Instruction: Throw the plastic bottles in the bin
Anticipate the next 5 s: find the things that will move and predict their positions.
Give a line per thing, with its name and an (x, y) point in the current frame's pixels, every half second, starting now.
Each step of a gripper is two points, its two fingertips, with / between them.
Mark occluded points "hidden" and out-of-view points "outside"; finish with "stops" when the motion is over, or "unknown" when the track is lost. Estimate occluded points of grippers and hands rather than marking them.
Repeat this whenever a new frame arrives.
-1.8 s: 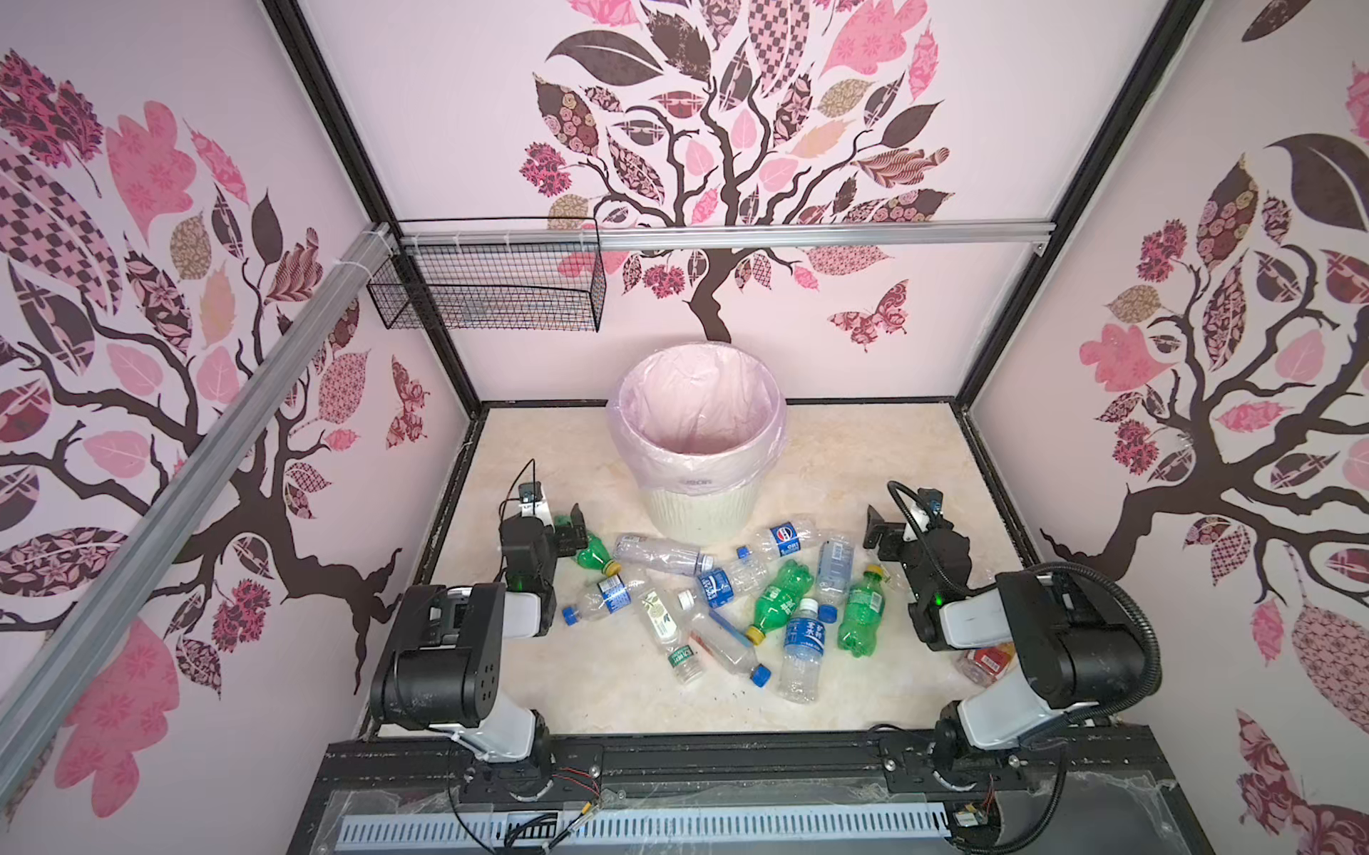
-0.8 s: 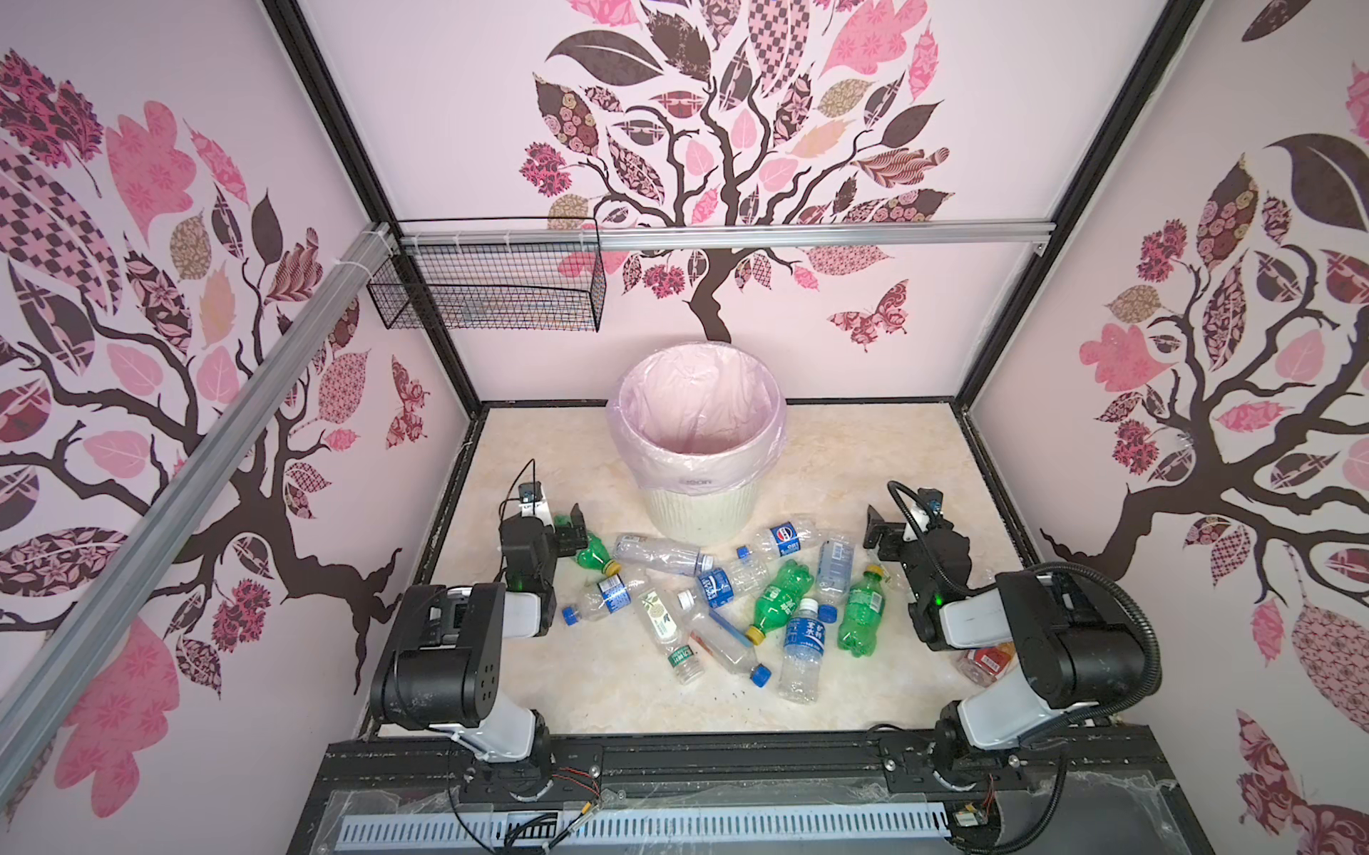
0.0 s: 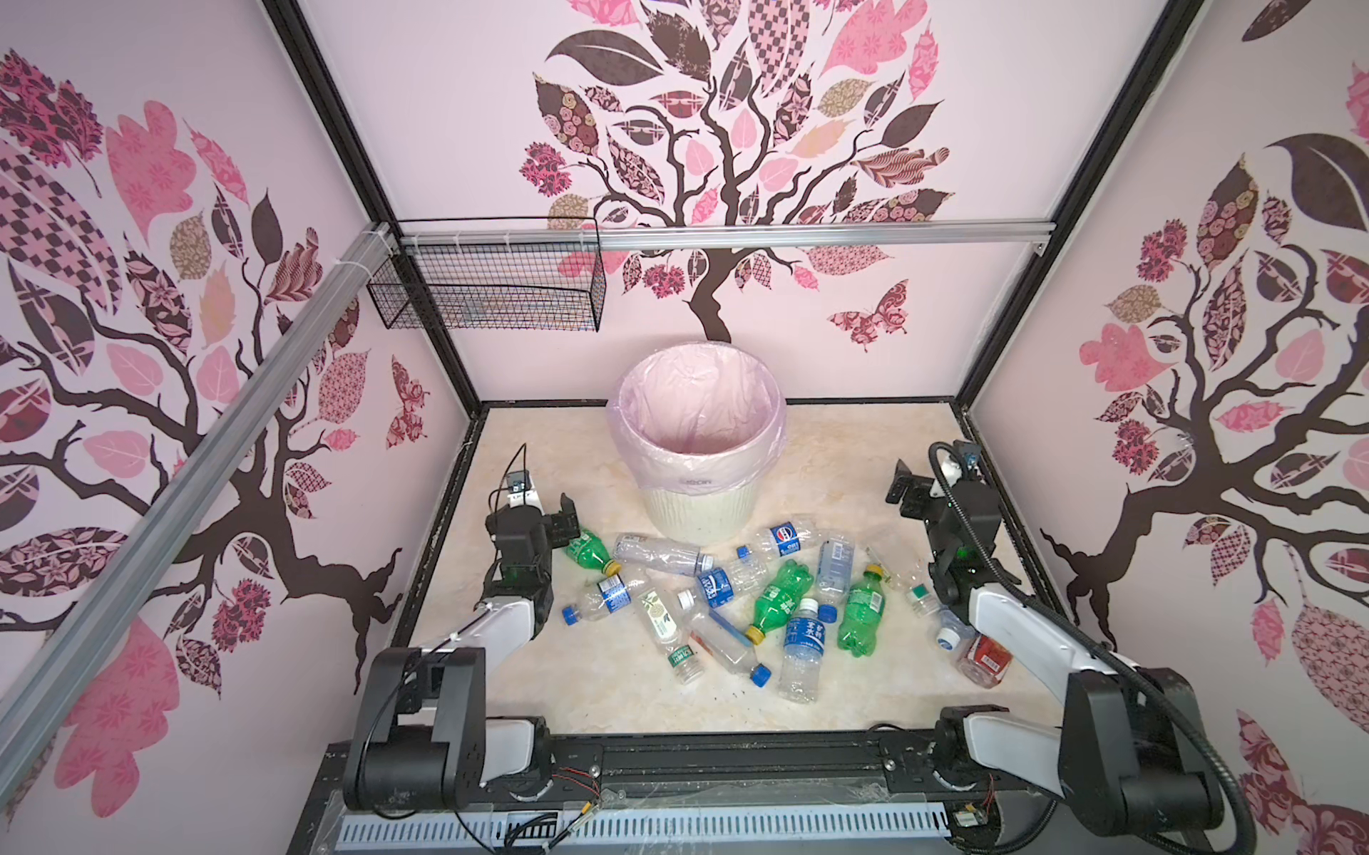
clear bottle with green cap: (901, 573) (901, 573) (901, 573) (899, 575) (895, 575) (898, 555) (905, 514) (903, 464) (845, 406) hidden hidden
blue-label bottle with white cap: (965, 611) (965, 611) (965, 611) (965, 611) (955, 606) (939, 596) (926, 586) stops
left gripper: (524, 498)/(567, 498) (534, 485)/(573, 485) (563, 487)/(577, 515) (578, 504)/(583, 542) (585, 508)/(590, 547) (585, 506)/(589, 545) (582, 505)/(586, 544) (580, 512)/(583, 552) (583, 514)/(584, 556) stops
right gripper: (890, 498)/(901, 464) (887, 508)/(898, 475) (868, 535)/(876, 501) (860, 556)/(865, 523) (865, 558)/(890, 548) (874, 539)/(903, 536) (888, 503)/(916, 503) (897, 480)/(896, 444) (849, 427)/(829, 380) (796, 409)/(769, 371) (858, 432)/(846, 394)

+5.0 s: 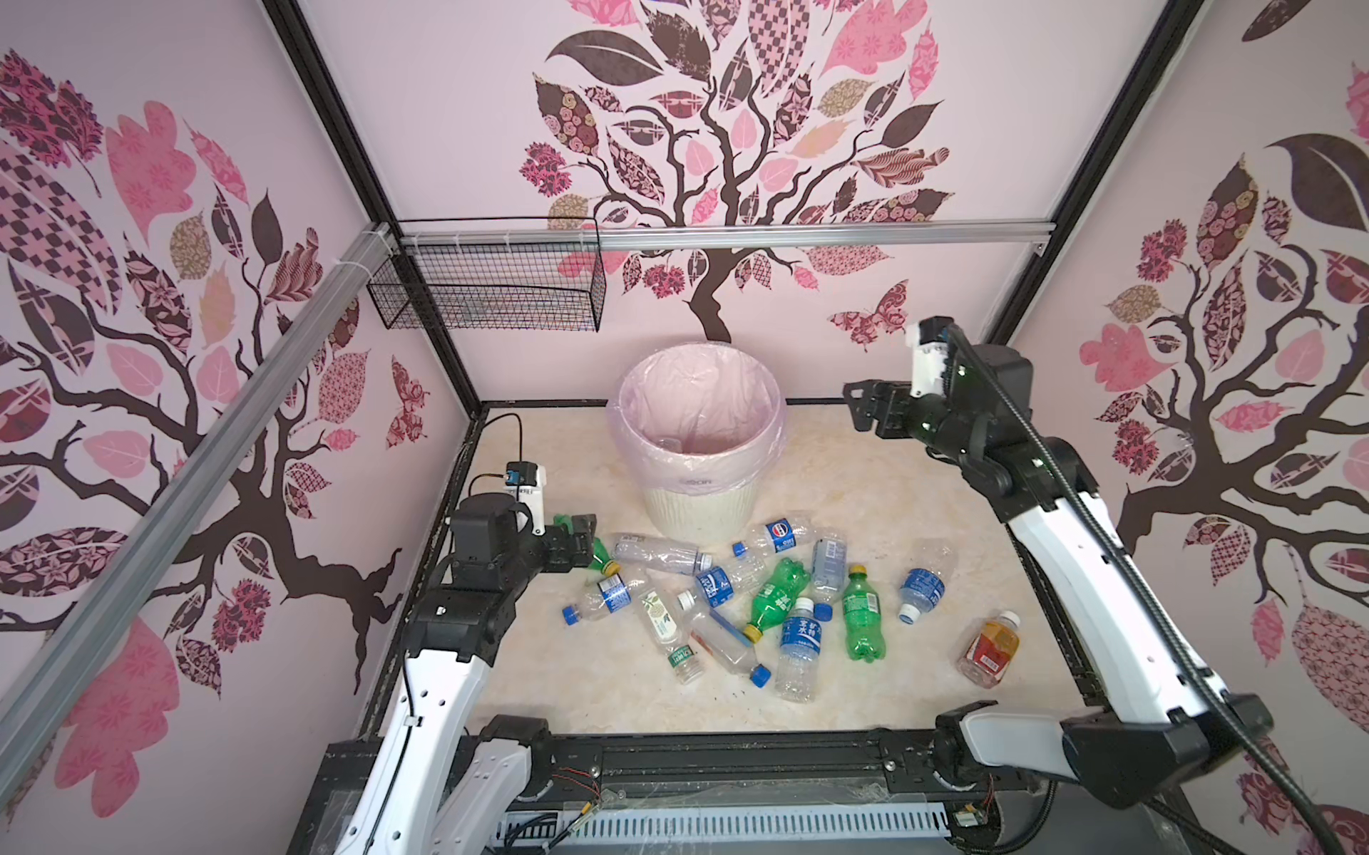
blue-label bottle with white cap: (924, 584) (924, 584) (924, 584) (924, 584) (922, 579) (917, 563) (913, 514) (910, 469) (871, 420) (761, 402) hidden
right gripper: (858, 427)/(845, 389) (867, 502)/(866, 468) (885, 555)/(898, 525) (898, 566)/(928, 562) (898, 566)/(934, 578) (897, 549)/(932, 562) (905, 515)/(915, 500) (912, 487)/(897, 445) (875, 446)/(852, 402) (790, 391)/(762, 352) (802, 416)/(781, 379)

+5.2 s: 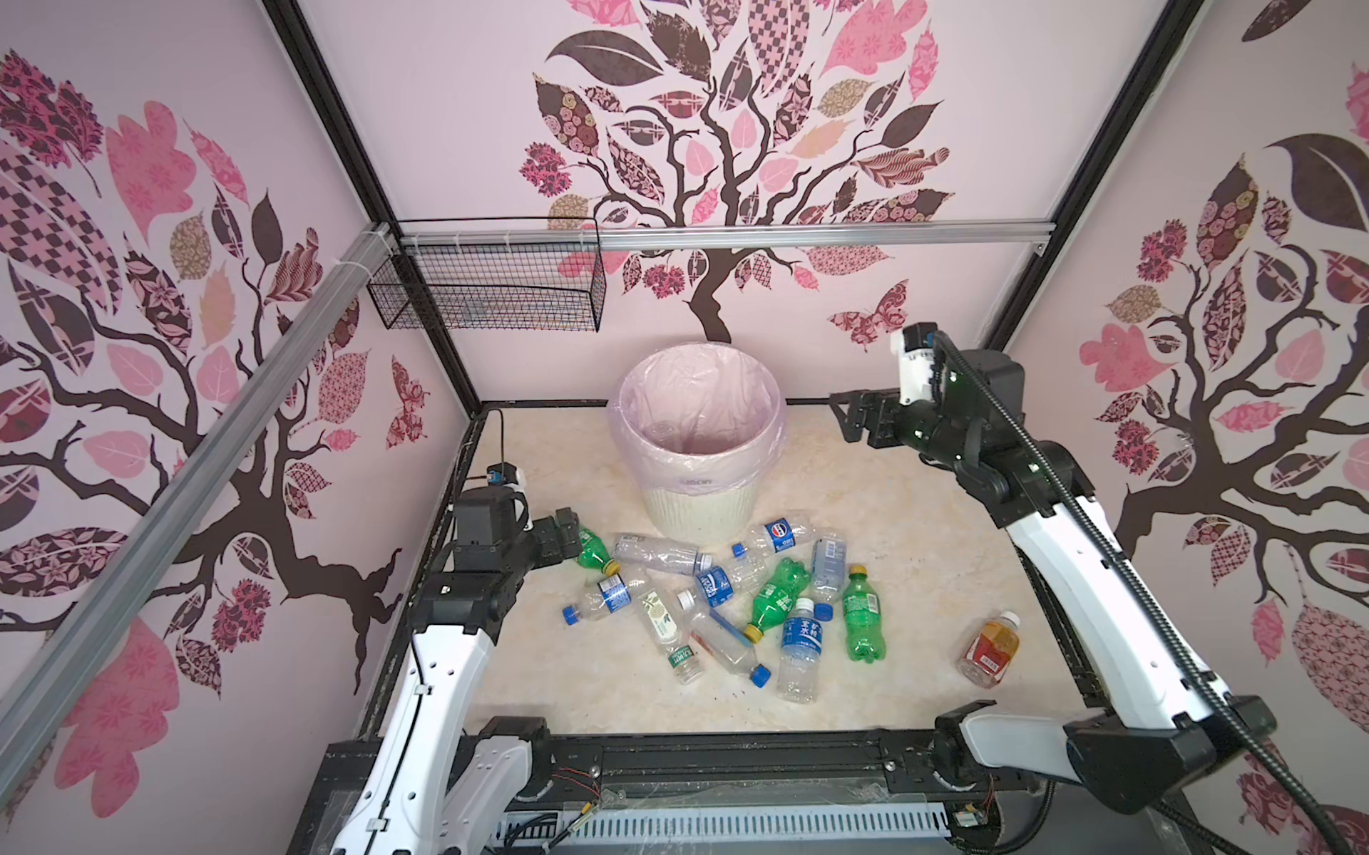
green bottle with yellow cap: (864, 613) (864, 613) (864, 613) (865, 611) (866, 608) (874, 567) (876, 488) (879, 451) (767, 367) hidden (702, 457)
right gripper: (847, 438)/(832, 398) (847, 528)/(845, 496) (849, 586)/(856, 551) (848, 592)/(867, 574) (847, 597)/(879, 596) (859, 567)/(883, 558) (870, 511)/(864, 478) (879, 492)/(860, 442) (778, 397)/(749, 359) (781, 430)/(751, 395) (847, 502)/(830, 462)

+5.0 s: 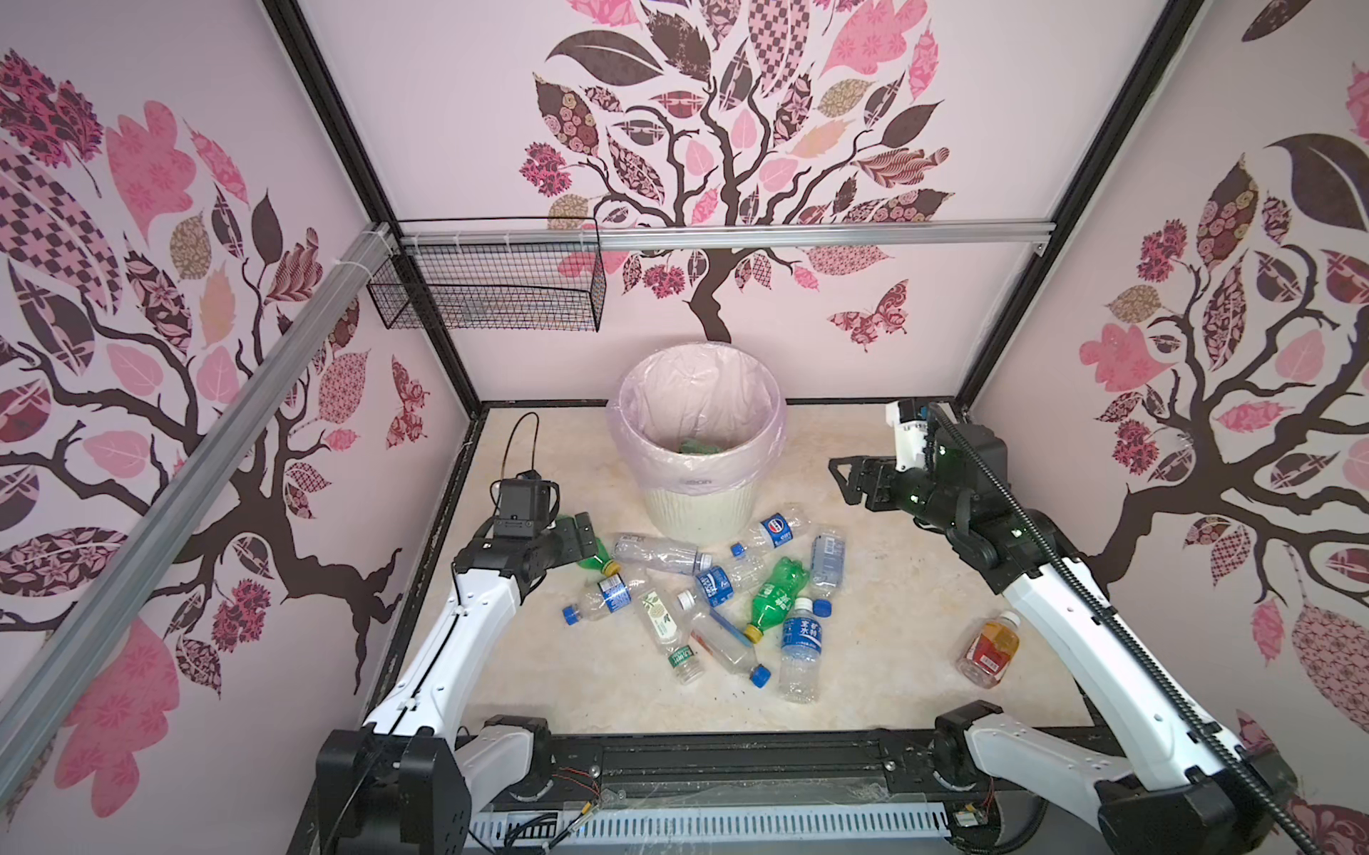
green bottle with yellow cap: (582, 545) (582, 545) (582, 547) (579, 549) (567, 537) (550, 502) (552, 468) (583, 455) (688, 374) (727, 451) (727, 451)
left gripper: (586, 515)/(593, 551) (586, 507)/(599, 539) (572, 548)/(602, 537) (568, 559)/(599, 542) (556, 547)/(587, 532) (538, 515)/(573, 499) (541, 486)/(579, 466) (571, 475)/(610, 453) (671, 390)/(700, 361) (630, 446)/(639, 404) (593, 525)/(595, 481)
right gripper: (847, 502)/(830, 462) (853, 530)/(839, 492) (846, 534)/(831, 497) (845, 537)/(829, 501) (844, 542)/(828, 506) (843, 546)/(829, 510) (845, 543)/(830, 508) (847, 541)/(833, 504) (847, 543)/(836, 505) (840, 549)/(832, 519) (826, 557)/(822, 529)

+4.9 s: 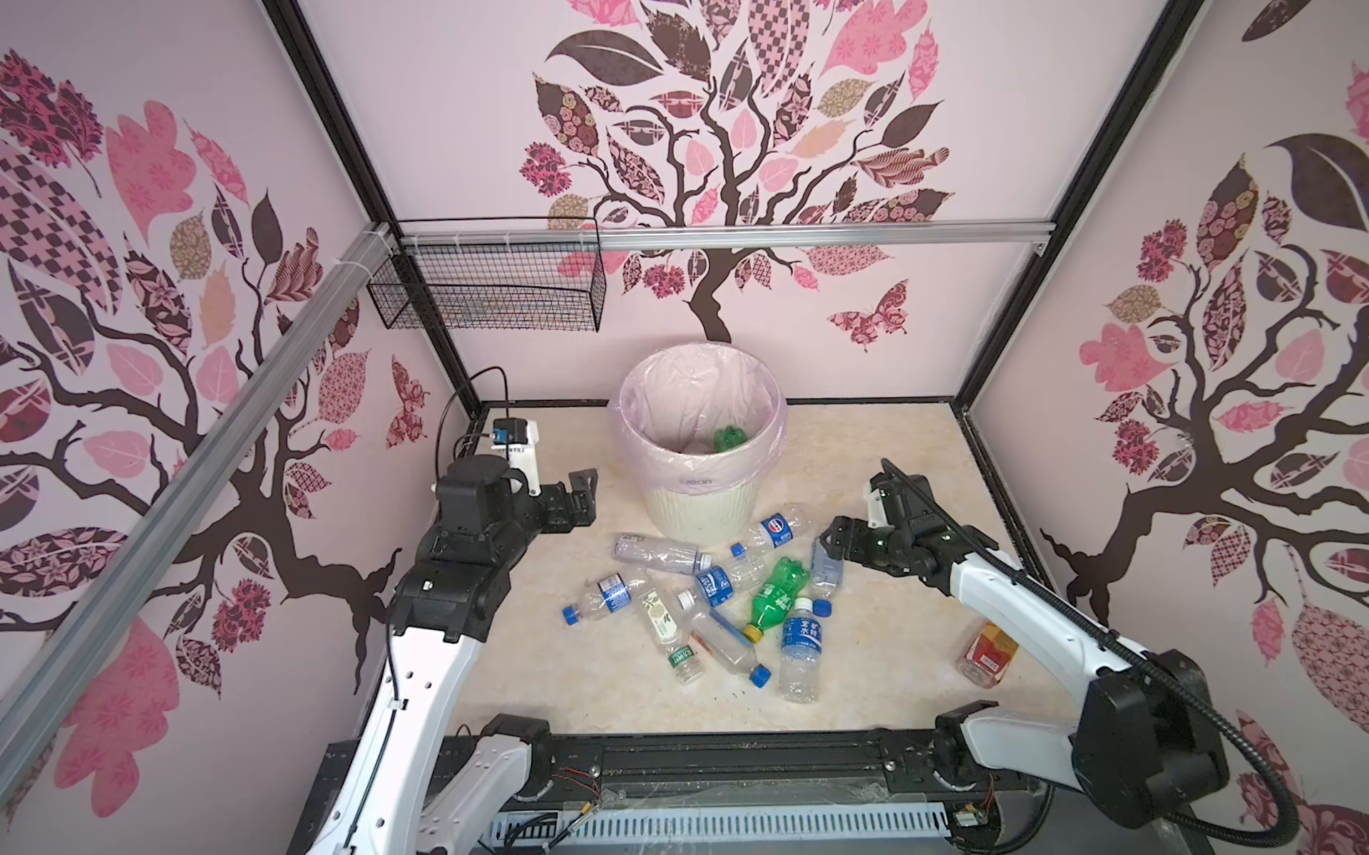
pale-label bottle with blue cap: (826, 569) (826, 569) (826, 562) (842, 542) (861, 509) (888, 462) (868, 466) (785, 363) hidden hidden hidden
left gripper: (593, 517)/(595, 472) (595, 555)/(597, 514) (595, 558)/(597, 517) (595, 558)/(597, 517) (595, 558)/(597, 517) (597, 558)/(599, 517) (595, 560)/(597, 519) (597, 562)/(601, 522) (599, 569)/(603, 528) (616, 582)/(623, 544) (626, 593)/(636, 557)
right gripper: (828, 556)/(821, 528) (820, 564)/(825, 534) (811, 558)/(839, 551) (827, 539)/(855, 531) (848, 516)/(866, 500) (881, 496)/(866, 453) (873, 504)/(851, 457) (796, 400)/(764, 359) (774, 438)/(747, 402) (818, 492)/(804, 457) (845, 521)/(839, 487)

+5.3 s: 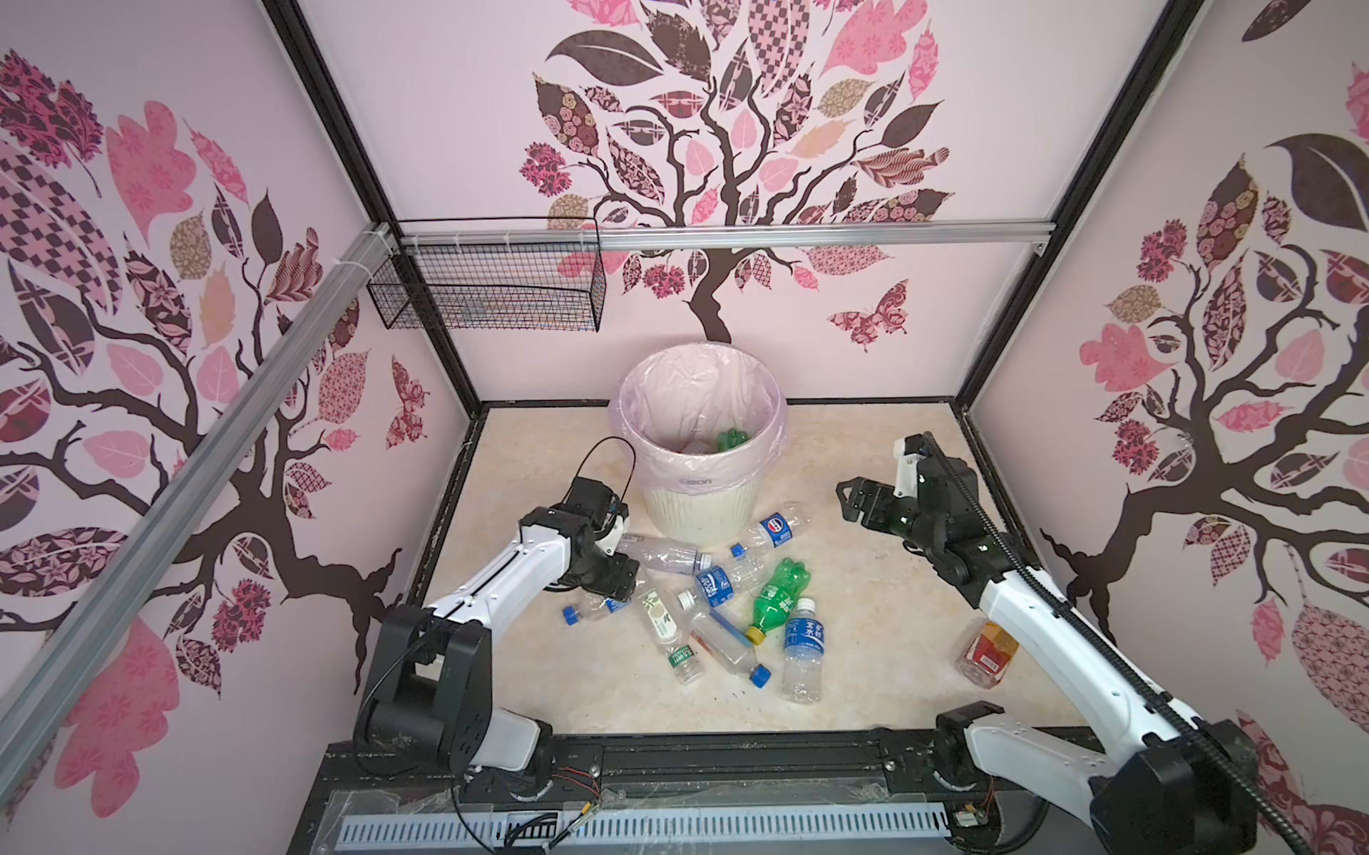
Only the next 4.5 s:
Pepsi bottle with blue cap: (607, 594) (607, 592) (607, 589) (605, 582) (599, 569) (582, 545) (576, 507) (604, 461) (670, 385) (684, 449)
left gripper: (625, 596)/(637, 562) (613, 591)/(631, 572) (599, 578)/(627, 579) (591, 569)/(623, 573) (584, 557)/(617, 561) (567, 537)/(599, 541) (563, 516)/(598, 506) (593, 479)/(626, 455) (653, 401)/(673, 361) (621, 462)/(630, 417)
right gripper: (845, 517)/(839, 483) (846, 516)/(840, 482) (848, 514)/(842, 480) (850, 513)/(843, 479) (851, 513)/(845, 479) (849, 515)/(843, 479) (847, 521)/(838, 484) (848, 525)/(837, 488) (850, 534)/(836, 500) (839, 563)/(820, 537)

